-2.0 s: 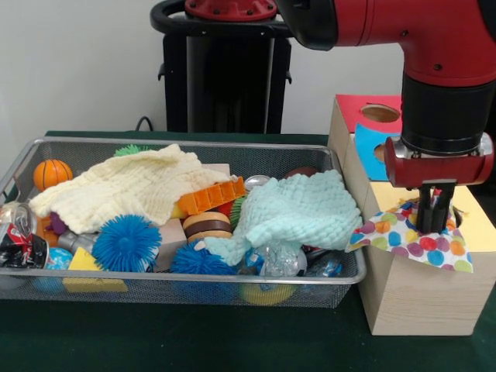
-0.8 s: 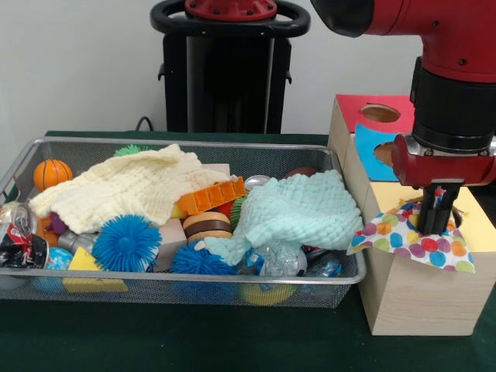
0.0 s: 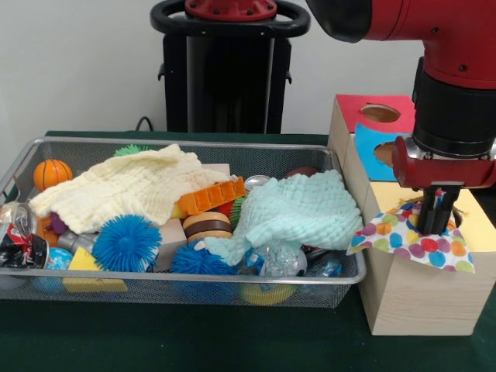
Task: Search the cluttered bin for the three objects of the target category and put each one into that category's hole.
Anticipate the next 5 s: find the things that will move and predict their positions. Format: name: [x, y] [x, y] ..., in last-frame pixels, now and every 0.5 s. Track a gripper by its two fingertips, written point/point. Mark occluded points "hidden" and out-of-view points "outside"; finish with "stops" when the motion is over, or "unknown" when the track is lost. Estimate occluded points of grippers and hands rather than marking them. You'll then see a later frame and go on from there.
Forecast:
polka-dot cloth: [419, 236] [419, 236] [420, 233] [420, 232] [420, 232] [422, 225] [425, 212] [429, 218] [428, 226] [428, 233] [428, 233]
gripper: [425, 232]/[425, 232] [425, 231]/[425, 231] [426, 229]/[426, 229] [426, 229]/[426, 229] [426, 228]/[426, 228] [426, 224]/[426, 224] [423, 215]/[423, 215] [423, 223]/[423, 223] [421, 243]/[421, 243] [424, 255]/[424, 255] [425, 257]/[425, 257]

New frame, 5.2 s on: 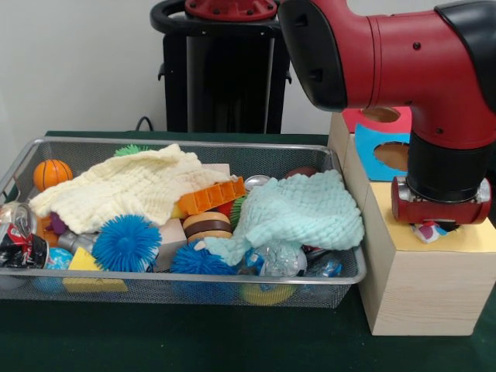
polka-dot cloth: [429, 233] [429, 233] [429, 231] [429, 228] [429, 228] [430, 230] [431, 236] [431, 234] [430, 229] [429, 227] [427, 223]
gripper: [425, 257]/[425, 257] [425, 257]/[425, 257] [426, 254]/[426, 254] [426, 252]/[426, 252] [428, 252]/[428, 252] [423, 259]/[423, 259] [422, 264]/[422, 264] [422, 262]/[422, 262] [423, 254]/[423, 254] [424, 254]/[424, 254] [426, 240]/[426, 240]

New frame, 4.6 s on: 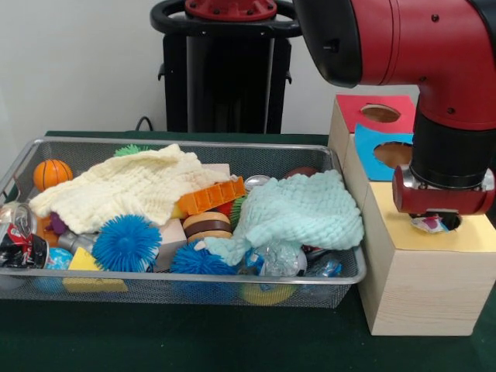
polka-dot cloth: [429, 227] [427, 222] [431, 215] stops
gripper: [424, 253]/[424, 253] [428, 235]/[428, 235] [445, 202]/[445, 202] [467, 156]/[467, 156] [475, 151]/[475, 151] [447, 195]/[447, 195] [437, 222]/[437, 222] [440, 232]/[440, 232] [441, 242]/[441, 242] [433, 245]/[433, 245] [433, 244]/[433, 244]

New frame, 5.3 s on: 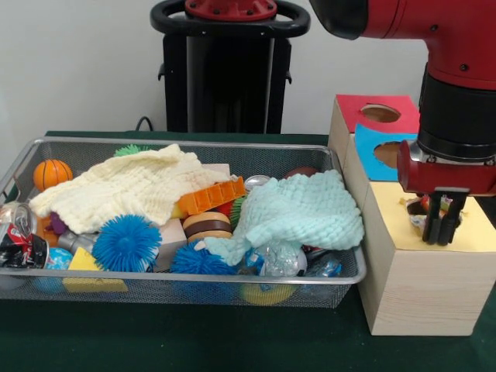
gripper: [431, 242]/[431, 242] [425, 234]/[425, 234] [422, 229]/[422, 229] [417, 223]/[417, 223] [421, 221]/[421, 221] [427, 218]/[427, 218] [436, 217]/[436, 217] [437, 226]/[437, 226] [435, 237]/[435, 237] [428, 243]/[428, 243] [422, 245]/[422, 245]

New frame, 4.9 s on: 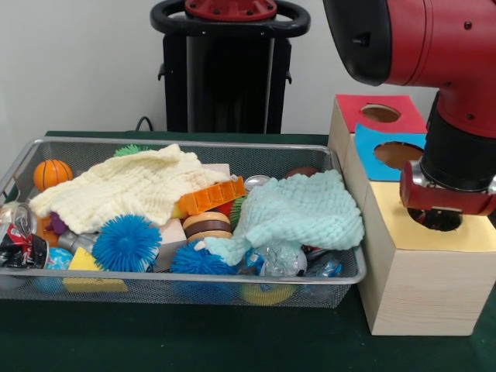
gripper: [423, 245]/[423, 245] [422, 244]/[422, 244] [426, 232]/[426, 232] [440, 214]/[440, 214] [448, 199]/[448, 199] [443, 196]/[443, 196] [433, 198]/[433, 198] [427, 202]/[427, 202] [418, 209]/[418, 209] [413, 216]/[413, 216] [415, 216]/[415, 216]

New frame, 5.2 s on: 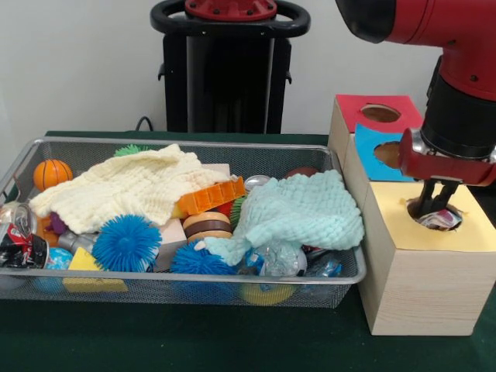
polka-dot cloth: [439, 221] [440, 222] [440, 223] [440, 227] [440, 231] [440, 232] [437, 234] [435, 238] hidden hidden hidden
gripper: [418, 217]/[418, 217] [426, 217]/[426, 217] [427, 216]/[427, 216] [423, 221]/[423, 221] [425, 227]/[425, 227] [425, 229]/[425, 229] [421, 236]/[421, 236] [419, 252]/[419, 252] [411, 261]/[411, 261] stops

